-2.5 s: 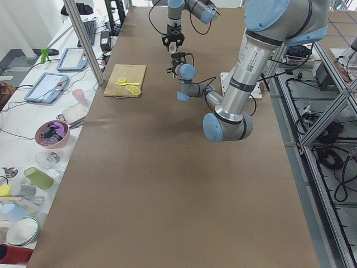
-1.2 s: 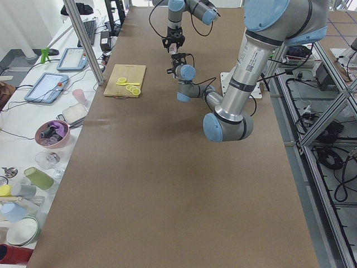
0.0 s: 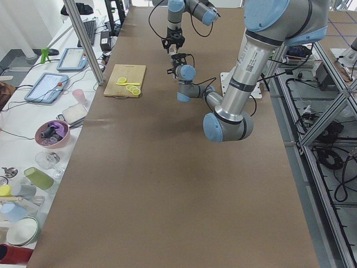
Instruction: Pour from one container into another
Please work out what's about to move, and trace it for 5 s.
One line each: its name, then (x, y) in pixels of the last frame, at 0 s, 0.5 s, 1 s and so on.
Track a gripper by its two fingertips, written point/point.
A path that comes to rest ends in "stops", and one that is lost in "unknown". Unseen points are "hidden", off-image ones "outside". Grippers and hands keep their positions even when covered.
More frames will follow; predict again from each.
small clear glass cup: (172, 50) (172, 50) (172, 50) (172, 49) (172, 48) (171, 47) (168, 39) (165, 31) (163, 28) stops
steel jigger: (174, 69) (174, 70) (174, 70) (174, 70) (174, 71) (174, 71) (169, 71) (165, 72) (156, 78) (150, 84) (153, 86)
robot's left gripper: (173, 70)/(175, 70) (172, 70)/(175, 70) (172, 71)/(175, 70) (173, 71)/(175, 71) (173, 72)/(175, 71) (173, 72)/(175, 72) (172, 72)/(174, 72) (163, 73)/(166, 72) (155, 78)/(158, 78) (146, 86)/(149, 85) (142, 91)/(145, 90)
robot's right gripper: (176, 54)/(168, 55) (175, 53)/(168, 54) (175, 53)/(168, 54) (175, 53)/(168, 53) (175, 54)/(168, 54) (174, 51)/(167, 52) (170, 43)/(163, 43) (169, 36)/(162, 35) (168, 31)/(161, 31) (165, 30)/(158, 30) (164, 32)/(158, 31)

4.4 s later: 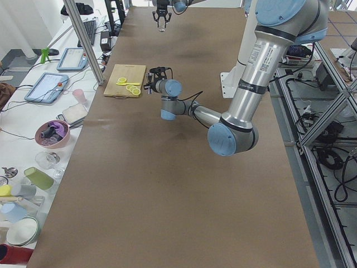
small clear glass cup: (162, 26) (162, 27) (162, 29) (163, 30) (161, 31) (160, 32) (162, 33) (165, 34) (168, 37) (171, 41) (172, 42)
steel jigger: (150, 83) (152, 85) (155, 88) (158, 90) (161, 93) (163, 96) (166, 99) (168, 102) (169, 104) (170, 107) (172, 106)
robot's left gripper: (148, 85)/(151, 84) (142, 91)/(145, 90) (147, 91)/(149, 90) (156, 91)/(157, 89) (160, 94)/(161, 93) (161, 98)/(163, 97) (164, 102)/(166, 100) (166, 105)/(168, 103) (167, 108)/(169, 106) (168, 109)/(170, 107) (171, 108)/(173, 106)
robot's right gripper: (165, 30)/(159, 30) (164, 31)/(158, 31) (165, 33)/(159, 33) (166, 35)/(160, 35) (166, 36)/(160, 35) (162, 37)/(156, 36) (163, 39)/(158, 37) (167, 37)/(162, 36) (170, 41)/(164, 39) (173, 45)/(167, 43) (174, 46)/(169, 45)

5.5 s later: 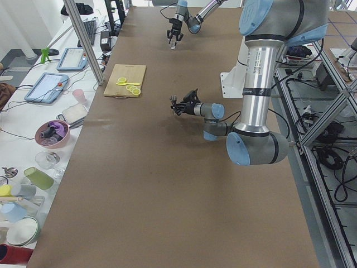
robot's left gripper: (171, 107)/(173, 105) (172, 107)/(174, 105) (173, 107)/(175, 105) (173, 107)/(175, 105) (174, 107)/(176, 105) (175, 108)/(177, 105) (175, 108)/(179, 104) (174, 107)/(182, 100) (175, 107)/(183, 99) (176, 105)/(184, 96) (175, 101)/(185, 92)
robot's right gripper: (175, 47)/(169, 46) (175, 48)/(170, 46) (175, 48)/(170, 47) (175, 48)/(169, 46) (177, 47)/(168, 44) (179, 44)/(169, 41) (179, 32)/(170, 28) (175, 24)/(168, 20) (171, 14)/(167, 7) (177, 8)/(177, 4) (179, 7)/(182, 3)

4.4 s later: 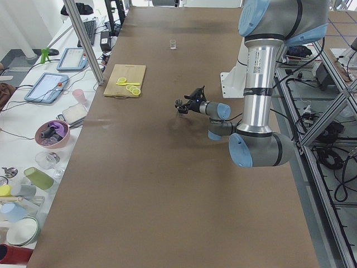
robot's left gripper: (176, 106)/(184, 97) (176, 102)/(185, 93) (173, 99)/(182, 90) (168, 96)/(177, 88) (152, 97)/(162, 90) (141, 105)/(150, 98) (147, 125)/(154, 115) (156, 137)/(160, 125) (157, 151)/(161, 137) (150, 169)/(152, 154) (157, 185)/(157, 167)
robot's right gripper: (176, 9)/(175, 4) (179, 7)/(181, 3) stops

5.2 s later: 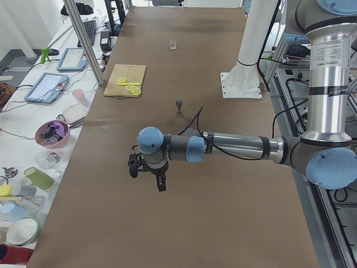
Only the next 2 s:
robot's left gripper: (163, 187)/(161, 168) (167, 193)/(165, 173) (168, 200)/(169, 179) (169, 204)/(169, 183) (168, 207)/(167, 185)

